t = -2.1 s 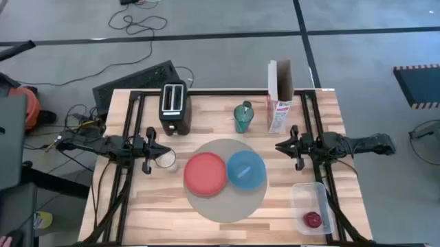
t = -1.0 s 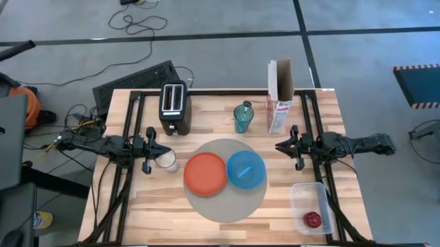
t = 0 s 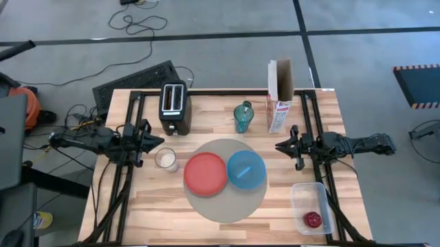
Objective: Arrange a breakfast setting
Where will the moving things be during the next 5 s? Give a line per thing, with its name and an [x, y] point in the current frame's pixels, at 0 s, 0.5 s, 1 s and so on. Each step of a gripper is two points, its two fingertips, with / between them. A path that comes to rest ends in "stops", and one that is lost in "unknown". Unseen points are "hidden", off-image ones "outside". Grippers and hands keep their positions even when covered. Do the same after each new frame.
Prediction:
clear glass of milk: [167, 160] [167, 160] [167, 160] [167, 160] [167, 160] [168, 160] [172, 156] [177, 151] stops
robot's left gripper: [165, 141]/[165, 141] [173, 134]/[174, 136] [174, 137]/[176, 146] [165, 143]/[166, 152] [168, 145]/[169, 154] [168, 153]/[168, 153] [173, 144]/[173, 145] [176, 144]/[176, 144] [177, 140]/[178, 145] [179, 130]/[181, 137] [186, 127]/[188, 135]

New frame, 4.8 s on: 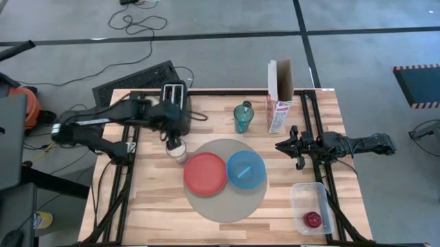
robot's left gripper: [183, 124]/[185, 132] [193, 132]/[195, 140] [195, 134]/[197, 143] [194, 131]/[196, 139] stops
robot's right gripper: [276, 148]/[275, 145] [279, 140]/[279, 137] [284, 141]/[284, 139] [286, 132]/[290, 122] [279, 128]/[288, 114] [280, 129]/[288, 114] [284, 129]/[293, 114] [279, 131]/[290, 118] [276, 128]/[288, 117] [273, 125]/[286, 115] [272, 121]/[286, 112]

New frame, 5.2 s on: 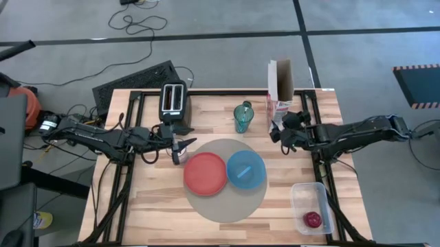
red and white cereal box: [279, 98] [280, 96] [277, 95] [275, 95] [278, 92] [283, 86] [285, 78] [275, 91] [265, 103] [254, 112] [246, 117]
robot's left gripper: [195, 130]/[197, 138] [195, 130]/[197, 138] [195, 130]/[197, 138] [195, 130]/[197, 138] [195, 130]/[197, 138] [195, 130]/[197, 138] [194, 128]/[197, 137] [190, 119]/[197, 137] [194, 124]/[199, 143] [208, 125]/[211, 145] [220, 126]/[222, 148]
robot's right gripper: [271, 120]/[285, 111] [272, 114]/[288, 106] [274, 112]/[285, 106] [280, 110]/[284, 108] [287, 106]/[287, 105] [296, 97]/[296, 96] [294, 94]/[294, 93] [283, 103]/[283, 103] [278, 113]/[278, 113] [271, 119]/[271, 118] [259, 124]/[259, 124]

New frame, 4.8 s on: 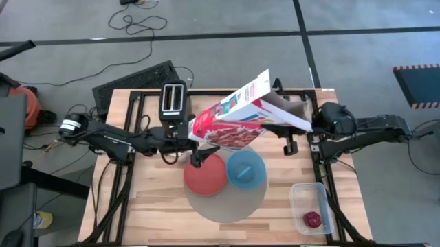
red and white cereal box: [247, 117] [245, 117] [245, 118] [239, 124] [234, 126] [226, 120] [216, 122] [213, 138] [213, 146] [213, 150] [213, 153]
robot's left gripper: [218, 126]/[220, 147] [219, 127]/[221, 146] [220, 132]/[220, 141] [211, 134]/[212, 142] [202, 133]/[202, 141] [199, 131]/[199, 139] [186, 130]/[186, 138] [183, 143]/[182, 150] [181, 147]/[181, 153] [180, 148]/[180, 155] [180, 152]/[180, 158]
robot's right gripper: [261, 124]/[261, 123] [256, 124]/[256, 124] [256, 127]/[256, 123] [266, 136]/[264, 121] [268, 141]/[266, 127] [267, 141]/[264, 128] [280, 143]/[277, 131] [283, 156]/[279, 145] stops

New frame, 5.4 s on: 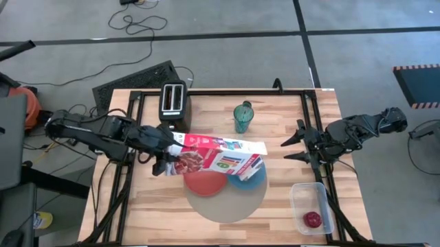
red and white cereal box: [213, 156] [216, 157] [215, 156] [218, 153] [222, 155] [223, 157] [224, 157] [219, 157] [217, 158] stops
robot's left gripper: [180, 152]/[180, 159] [182, 153]/[182, 160] [180, 153]/[181, 159] [185, 151]/[186, 158] [187, 150]/[187, 157] [188, 148]/[189, 155] [189, 149]/[190, 156] [184, 154]/[184, 162] [183, 156]/[183, 164] [181, 160]/[181, 166] [182, 160]/[182, 167]

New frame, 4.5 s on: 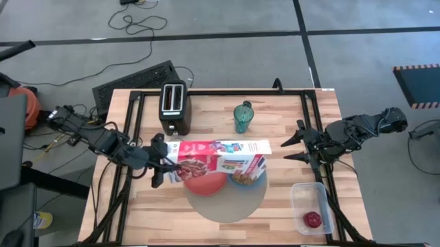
red and white cereal box: [216, 159] [215, 159] [215, 157] [216, 152] [217, 150] [224, 154] [232, 158] [240, 158] [244, 158] [243, 149] [233, 131]
robot's left gripper: [181, 160]/[181, 166] [182, 160]/[182, 167] [183, 158]/[183, 165] [184, 154]/[184, 162] [183, 150]/[182, 159] [193, 154]/[192, 163] [200, 158]/[199, 167] [207, 158]/[205, 167] [216, 160]/[214, 168] [204, 149]/[203, 158] [206, 142]/[206, 151]
robot's right gripper: [284, 157]/[281, 146] [282, 158]/[280, 146] [281, 159]/[278, 147] [281, 158]/[278, 147] [276, 157]/[274, 145] [261, 164]/[258, 151] [262, 172]/[261, 170] [265, 170]/[264, 169] [264, 167]/[264, 166] [262, 163]/[261, 162] [249, 155]/[246, 141]

